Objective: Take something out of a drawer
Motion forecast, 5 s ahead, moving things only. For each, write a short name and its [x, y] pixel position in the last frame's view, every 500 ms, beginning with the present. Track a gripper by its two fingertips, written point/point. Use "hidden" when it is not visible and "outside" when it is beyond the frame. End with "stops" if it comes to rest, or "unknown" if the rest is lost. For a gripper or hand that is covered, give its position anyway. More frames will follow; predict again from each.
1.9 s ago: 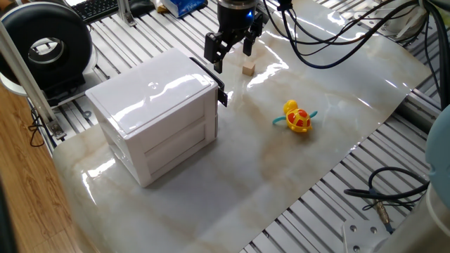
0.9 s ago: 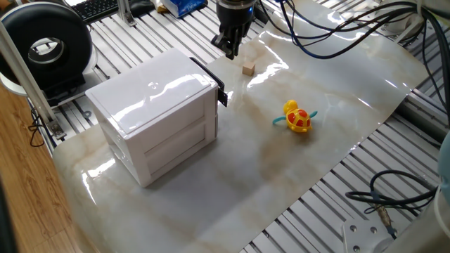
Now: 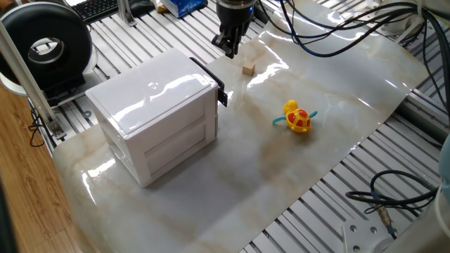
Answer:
white drawer with black handle: [162, 103] [162, 103] [162, 103] [162, 103] [162, 103] [162, 103] [162, 103] [162, 103] [163, 102] [164, 101] [170, 98]
gripper: [228, 57]/[233, 52] [220, 58]/[226, 53] [206, 69]/[222, 60] [210, 71]/[225, 61] [212, 70]/[226, 60] [209, 70]/[222, 60] [207, 71]/[220, 61] [205, 72]/[218, 63] [204, 73]/[217, 64] [209, 74]/[221, 65] [216, 74]/[227, 64]

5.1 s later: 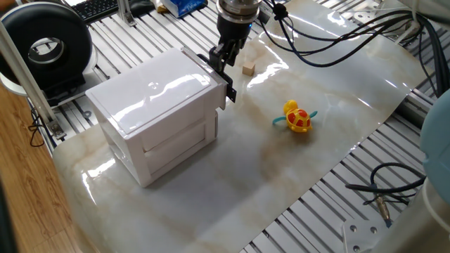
white drawer with black handle: [172, 98] [174, 96] [174, 96] [174, 96] [174, 96] [174, 96] [174, 96] [174, 96] [181, 92] [188, 88] [191, 87]
gripper: [218, 74]/[229, 64] [221, 74]/[232, 64] [221, 72]/[233, 62] [226, 68]/[237, 57] [226, 61]/[226, 61] [217, 61]/[217, 61] [204, 65]/[205, 65] [199, 68]/[200, 68] [206, 69]/[206, 68] [222, 64]/[222, 64] [219, 65]/[219, 65]

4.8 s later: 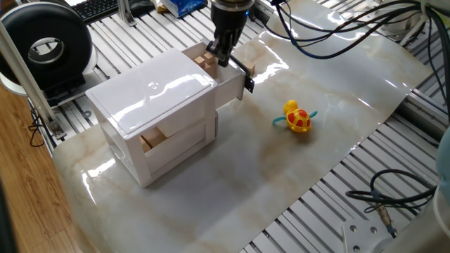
white plastic cabinet: [155, 115] [155, 115] [156, 114] [160, 114] [165, 114] stops
white drawer with black handle: [191, 87] [191, 87] [192, 86] [196, 84] [201, 82] stops
gripper: [221, 65]/[221, 64] [216, 65]/[217, 65] [216, 64]/[217, 64] [227, 60]/[227, 60] [233, 58]/[233, 58] [228, 60]/[228, 59] [222, 61]/[222, 61] [221, 62]/[222, 62] [225, 67]/[225, 66] [229, 64]/[229, 64] [236, 57]/[236, 57]

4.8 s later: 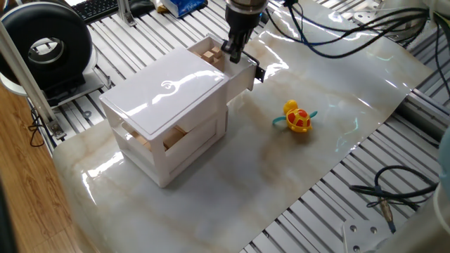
white plastic cabinet: [165, 114] [169, 114] [174, 114] stops
white drawer with black handle: [201, 82] [206, 78] [211, 75] stops
gripper: [232, 62]/[232, 61] [239, 54]/[239, 54] [244, 51]/[244, 51] [247, 48]/[248, 48] [239, 55]/[245, 44] [233, 54]/[243, 39] [225, 52]/[236, 39] [219, 55]/[230, 45] [212, 56]/[223, 45] [210, 56]/[221, 44] [205, 56]/[216, 45]

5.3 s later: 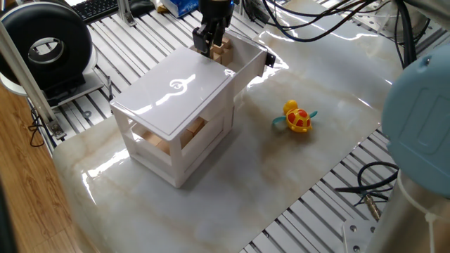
wooden cube: [205, 51] [207, 51] [207, 51] [215, 51] [218, 51] [219, 50] [230, 47] [238, 43] [254, 38] [265, 36] [275, 31]
gripper: [204, 56]/[215, 45] [201, 57]/[213, 46] [204, 53]/[204, 53] [214, 51]/[214, 51] [224, 47]/[224, 47] [217, 48]/[217, 48] [228, 45]/[228, 44] [237, 40]/[237, 40] [254, 32]/[254, 32] [266, 33]/[266, 33] [275, 28]/[275, 28]

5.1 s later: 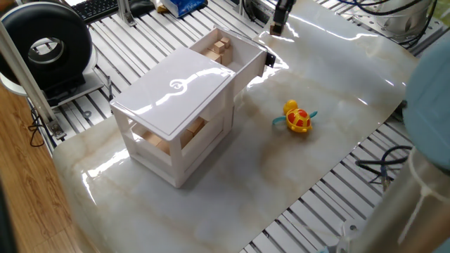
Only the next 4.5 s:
wooden cube: [276, 30] [278, 30] [271, 34] [269, 40] [270, 47] [270, 57] [269, 62] [269, 65] [270, 70] [270, 70]
gripper: [278, 28]/[278, 28] [280, 27]/[281, 27] [272, 32]/[272, 31] [273, 36]/[273, 35] [271, 44]/[271, 44] [269, 51]/[269, 51] [270, 59]/[270, 59] [267, 66]/[276, 54] [268, 66]/[276, 52] [273, 62]/[280, 48]

